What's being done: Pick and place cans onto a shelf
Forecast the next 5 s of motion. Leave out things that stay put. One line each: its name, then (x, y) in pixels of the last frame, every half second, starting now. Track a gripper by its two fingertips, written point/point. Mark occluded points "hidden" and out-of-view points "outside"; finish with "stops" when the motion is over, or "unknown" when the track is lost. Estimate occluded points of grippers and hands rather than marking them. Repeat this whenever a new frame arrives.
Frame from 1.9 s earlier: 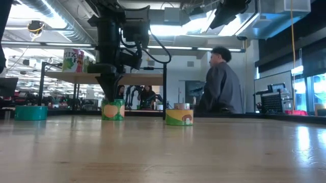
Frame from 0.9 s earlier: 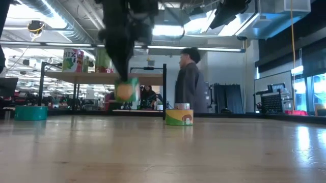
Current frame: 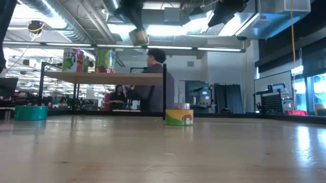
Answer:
green can with orange fruit label: (139, 37) (136, 62) (135, 69) stops
robot's left gripper: (141, 28)/(141, 28) (141, 56)/(141, 56) (139, 66)/(139, 66) (138, 64)/(139, 64) (144, 48)/(144, 48) (134, 59)/(134, 59) (134, 65)/(134, 65) (133, 66)/(134, 66) (136, 56)/(136, 56) (142, 12)/(142, 12) outside
robot's right gripper: (210, 24)/(208, 27) (210, 24)/(208, 27) (210, 24)/(208, 27) (210, 24)/(208, 27) (210, 24)/(208, 27) (210, 24)/(208, 27) (210, 24)/(208, 27) (210, 24)/(208, 27) (210, 24)/(208, 27) (208, 37)/(208, 38) (192, 53)/(193, 55)

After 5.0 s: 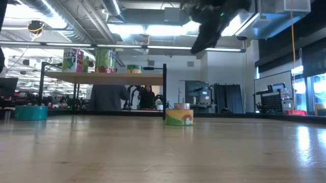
pale pink can: (182, 110) (182, 110) (182, 110) (182, 110) (182, 110) (181, 110) (187, 105) (184, 83) (173, 52) (159, 43) (151, 60)
robot's right gripper: (192, 53)/(193, 55) (188, 72)/(187, 73) (188, 94)/(187, 94) (184, 105)/(183, 104) (185, 106)/(184, 105) (182, 111)/(182, 110) (186, 107)/(186, 107) (195, 80)/(195, 80) (181, 31)/(181, 31) (160, 35)/(160, 35) (150, 63)/(150, 63)

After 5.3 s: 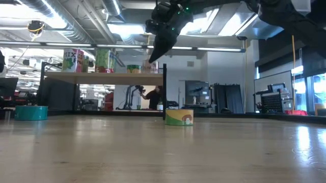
robot's left gripper: outside outside outside outside outside outside outside (111, 3)/(110, 0) (139, 33)/(136, 32) (167, 72)/(164, 73) (170, 104)/(167, 106)
robot's right gripper: (150, 64)/(150, 64) (150, 53)/(150, 53) (142, 45)/(142, 46) (143, 69)/(143, 69) (147, 71)/(147, 71) (151, 72)/(151, 72) (150, 44)/(150, 44) (172, 5)/(172, 5) outside outside outside

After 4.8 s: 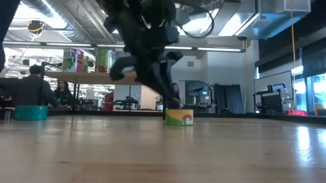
yellow and green mushroom can: (179, 117) (180, 117) (180, 110) (174, 71) (162, 30) (141, 39) (149, 58) (150, 67) (151, 68) stops
robot's left gripper: (173, 94)/(169, 95) (171, 113)/(167, 115) (170, 117)/(168, 118) (166, 90)/(166, 90) (166, 24)/(166, 24) (147, 33)/(147, 33) (153, 53)/(153, 53) (154, 65)/(154, 65) (155, 65)/(156, 65) stops

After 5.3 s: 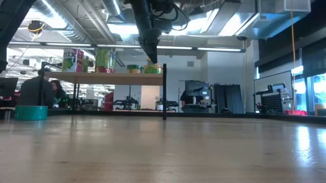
short teal can: (31, 113) (31, 113) (31, 113) (31, 113) (31, 113) (31, 113) (31, 113) (31, 113) (25, 113) (24, 113) (23, 113)
robot's left gripper: (156, 63)/(157, 63) (140, 54)/(141, 53) (97, 39)/(98, 39) (45, 69)/(47, 70) (36, 99)/(37, 100) (35, 100)/(37, 101) (31, 102)/(32, 103) (32, 102)/(33, 103) (28, 107)/(29, 108) (28, 102)/(29, 103) (18, 106)/(18, 107)

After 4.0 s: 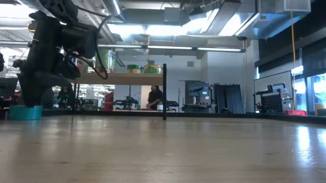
short teal can: (25, 113) (24, 113) (23, 113) (21, 113) (49, 85) (105, 40) (129, 48) (132, 63) (131, 68) stops
robot's left gripper: (28, 107)/(29, 108) (28, 102)/(29, 103) (18, 106)/(18, 107) (20, 112)/(20, 112) (37, 95)/(37, 95) (103, 28)/(103, 27) (135, 44)/(135, 44) (135, 59)/(135, 59) (130, 65)/(130, 65) stops

